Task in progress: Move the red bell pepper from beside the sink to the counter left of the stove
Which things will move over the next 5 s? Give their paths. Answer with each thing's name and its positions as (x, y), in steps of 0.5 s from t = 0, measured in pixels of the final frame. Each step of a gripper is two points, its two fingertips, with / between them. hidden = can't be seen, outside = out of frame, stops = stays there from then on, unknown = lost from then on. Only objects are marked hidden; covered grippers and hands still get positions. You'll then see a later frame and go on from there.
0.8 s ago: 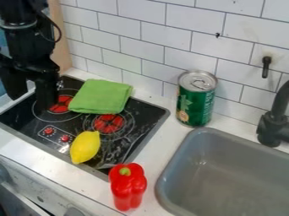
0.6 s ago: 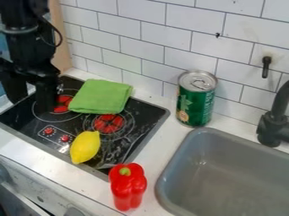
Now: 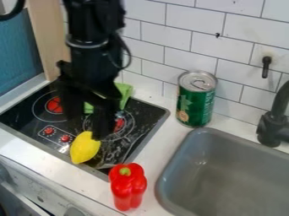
red bell pepper: (128, 186) (128, 186) (128, 186) (128, 186) (127, 186) (123, 186) (115, 161) (67, 115) (13, 97) (0, 105) (0, 115)
black robot gripper: (74, 117)/(101, 137) (89, 132)/(116, 153) (104, 144)/(131, 167) (115, 153)/(141, 178) (111, 162)/(133, 183) (113, 168)/(126, 179) (106, 146)/(113, 151) (54, 102)/(61, 106) (5, 86)/(8, 90) (0, 94)/(0, 97) (0, 104)/(0, 108)

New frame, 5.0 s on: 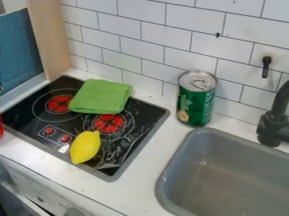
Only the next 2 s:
red bell pepper: (0, 115) (0, 123) (0, 125) stops
black robot gripper: (0, 104)/(0, 108) outside outside outside (0, 105)/(23, 117)

